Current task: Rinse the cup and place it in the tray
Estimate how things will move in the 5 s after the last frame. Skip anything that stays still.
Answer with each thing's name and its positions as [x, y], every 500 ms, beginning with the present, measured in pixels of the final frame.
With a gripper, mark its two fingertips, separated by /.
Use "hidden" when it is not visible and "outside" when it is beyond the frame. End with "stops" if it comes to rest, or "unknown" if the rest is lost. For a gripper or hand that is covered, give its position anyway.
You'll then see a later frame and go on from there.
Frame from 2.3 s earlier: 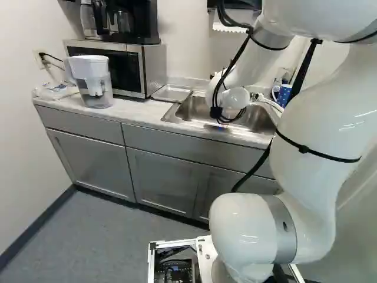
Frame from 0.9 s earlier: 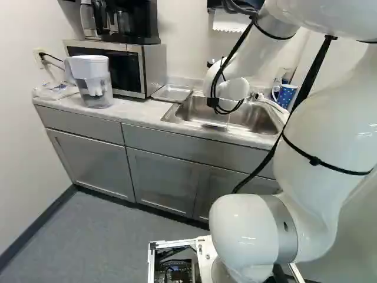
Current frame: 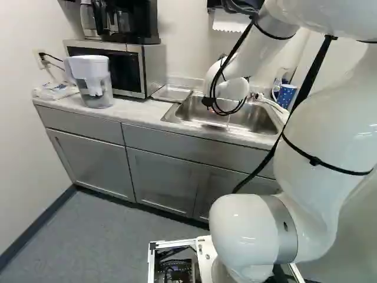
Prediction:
robot gripper: [212, 96]/[226, 89] [210, 98]/[225, 88] [209, 97]/[223, 88] [207, 94]/[223, 90] [207, 91]/[222, 90] [206, 87]/[221, 91] [206, 84]/[221, 91] [207, 82]/[220, 91] [207, 83]/[221, 91] [206, 88]/[222, 90] [207, 93]/[223, 90]

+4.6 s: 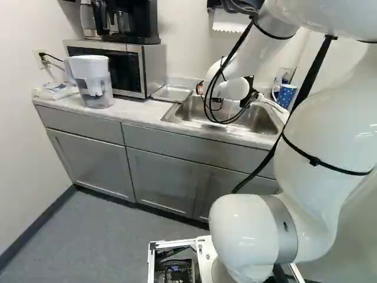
robot gripper: [206, 89]/[222, 90] [207, 94]/[223, 90] [209, 97]/[224, 88] [210, 97]/[225, 89] [211, 97]/[226, 89] [212, 95]/[227, 89] [213, 94]/[228, 90] [213, 93]/[228, 90] [211, 91]/[226, 88] [204, 85]/[219, 83] [196, 78]/[210, 76]

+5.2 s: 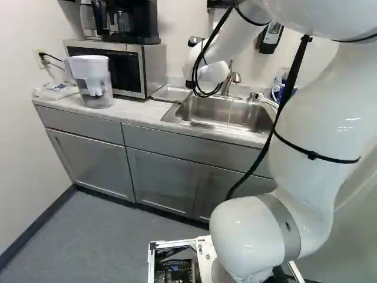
black plastic cup: hidden [184, 74] [180, 77] [177, 81] [177, 84] stops
robot gripper: [193, 75]/[207, 74] [182, 74]/[196, 73] [174, 73]/[188, 73] [170, 75]/[184, 75] [170, 77]/[183, 77] [170, 78]/[183, 78] [168, 78]/[186, 78] [167, 76]/[189, 76] [166, 73]/[191, 74] [167, 69]/[192, 69] [169, 64]/[194, 65]

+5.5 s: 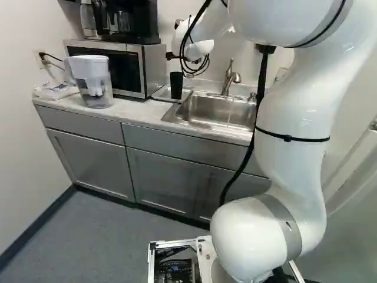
robot gripper: [170, 60]/[196, 61] [179, 60]/[205, 62] [188, 61]/[215, 63] [194, 61]/[221, 64] [197, 61]/[224, 65] [203, 55]/[230, 60] [209, 50]/[235, 55] [212, 49]/[238, 53] [213, 49]/[239, 53] [213, 50]/[239, 54] [216, 52]/[237, 55]

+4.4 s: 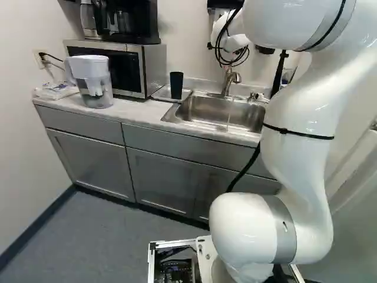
robot gripper: [213, 50]/[239, 54] [214, 51]/[238, 54] [223, 55]/[234, 58] [226, 58]/[234, 59] [228, 59]/[233, 61] [227, 61]/[233, 62] [224, 60]/[233, 62] [218, 58]/[234, 61] [213, 56]/[235, 60] [209, 61]/[233, 64] [205, 67]/[231, 71]

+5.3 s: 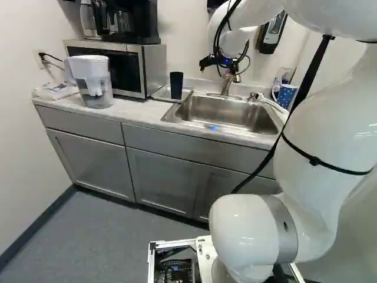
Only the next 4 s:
robot gripper: [202, 71]/[230, 74] [201, 81]/[228, 84] [201, 90]/[228, 93] [209, 94]/[237, 98] [213, 95]/[242, 99] [218, 95]/[246, 100] [221, 96]/[250, 101] stops

